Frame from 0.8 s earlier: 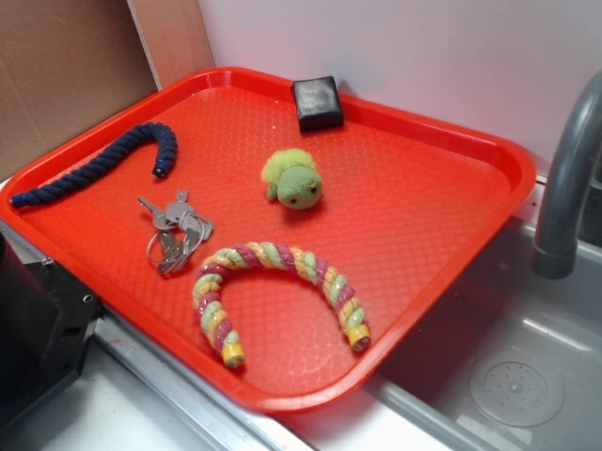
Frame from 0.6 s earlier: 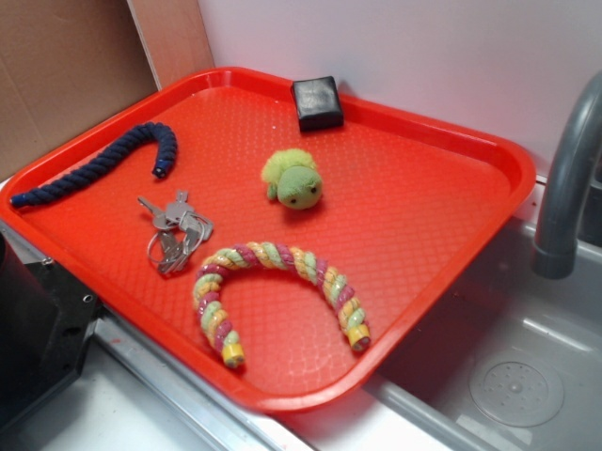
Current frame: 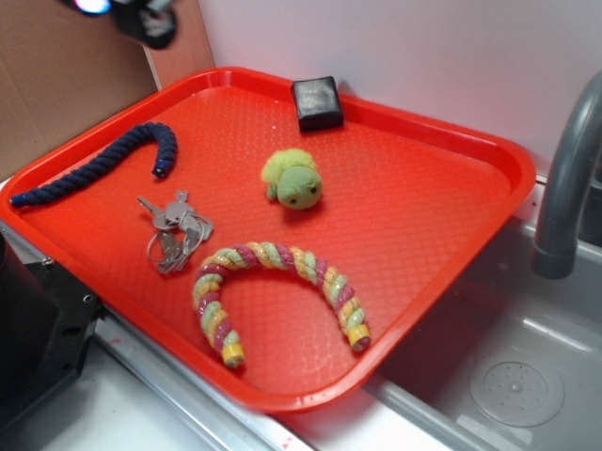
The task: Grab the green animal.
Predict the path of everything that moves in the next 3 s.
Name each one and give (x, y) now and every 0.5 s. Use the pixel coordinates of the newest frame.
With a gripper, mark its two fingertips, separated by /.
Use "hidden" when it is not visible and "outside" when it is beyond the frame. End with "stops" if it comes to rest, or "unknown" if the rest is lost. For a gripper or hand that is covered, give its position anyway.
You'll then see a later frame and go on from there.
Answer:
green plush turtle: (292, 179) (292, 179) (292, 179) (292, 179) (241, 128) (179, 64) (141, 26)
robot's right gripper: (94, 20)/(147, 42) (232, 71)/(283, 94) (241, 112)/(314, 106) (245, 172)/(316, 156) (269, 205)/(332, 194) (221, 142)/(268, 133) outside/(160, 0)

